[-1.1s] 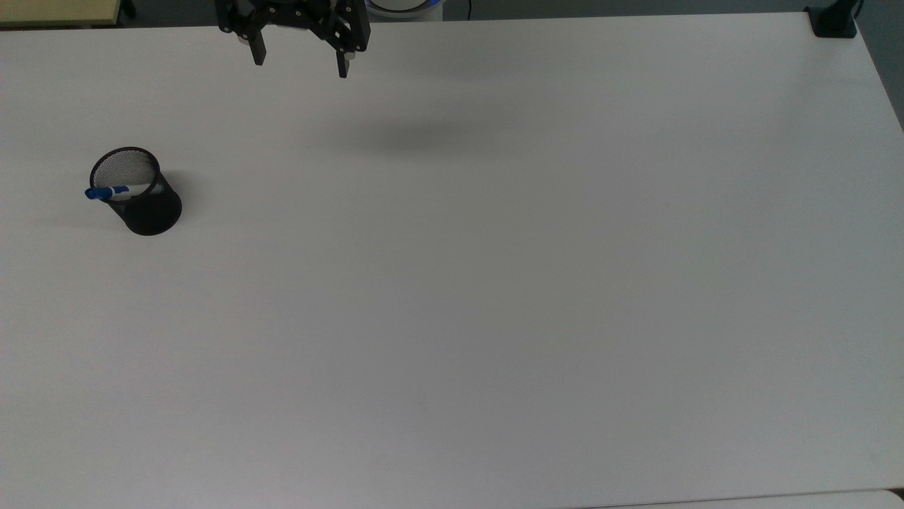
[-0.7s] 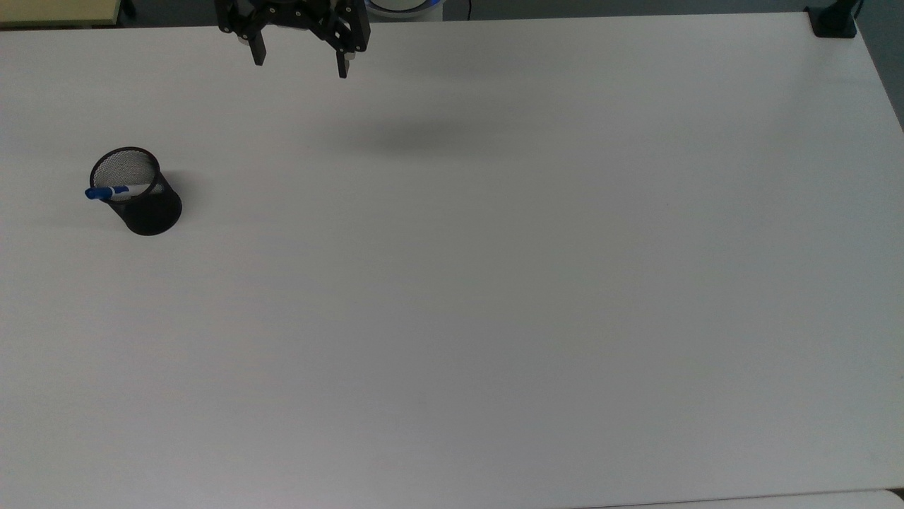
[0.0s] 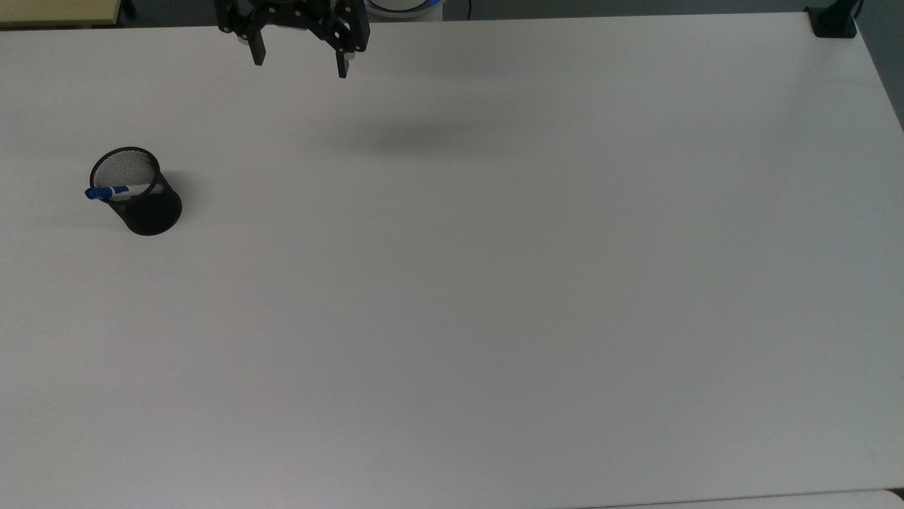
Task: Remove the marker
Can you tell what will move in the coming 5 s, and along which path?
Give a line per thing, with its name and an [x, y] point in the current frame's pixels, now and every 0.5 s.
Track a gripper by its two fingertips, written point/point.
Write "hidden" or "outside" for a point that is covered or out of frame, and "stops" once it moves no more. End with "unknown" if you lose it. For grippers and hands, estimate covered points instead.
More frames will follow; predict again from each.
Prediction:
blue and white marker: [124, 191] [124, 191] [124, 191] [124, 191] [124, 191] [123, 190] [118, 187] [114, 178] [95, 163] [140, 114] [232, 76]
gripper: [264, 61]/[339, 72] [264, 61]/[339, 72] [226, 54]/[302, 66] [105, 77]/[187, 85] [75, 158]/[149, 171] [68, 191]/[137, 206] [76, 203]/[128, 215] [93, 209]/[101, 212] [73, 196]/[80, 199] [71, 124]/[80, 126] [241, 110]/[248, 110]

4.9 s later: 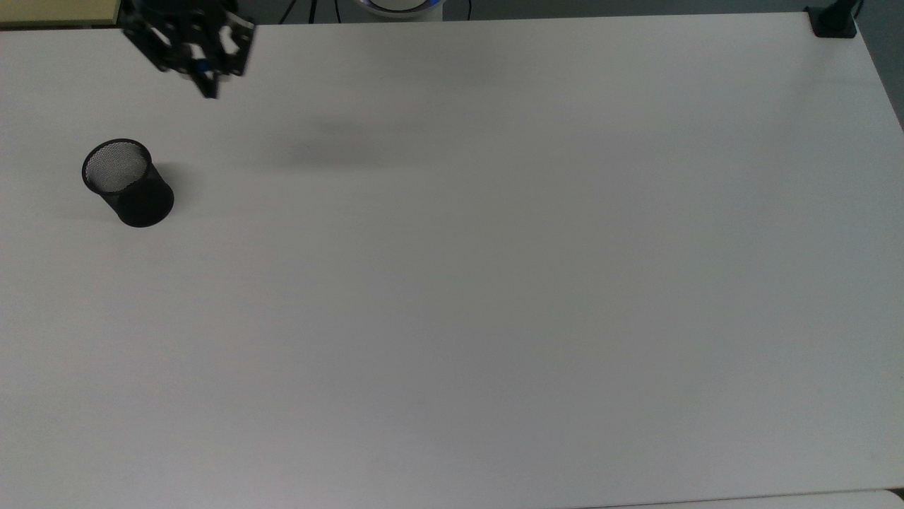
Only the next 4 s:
blue and white marker: [213, 61] [305, 138] [315, 180] [318, 202] [320, 212] stops
gripper: [212, 97]/[220, 98] [302, 172]/[309, 172] [312, 213]/[318, 213] [313, 241]/[319, 241] [290, 242]/[339, 244] [267, 220]/[333, 224] [247, 115]/[324, 125] [271, 26]/[350, 37] [274, 39]/[353, 48]

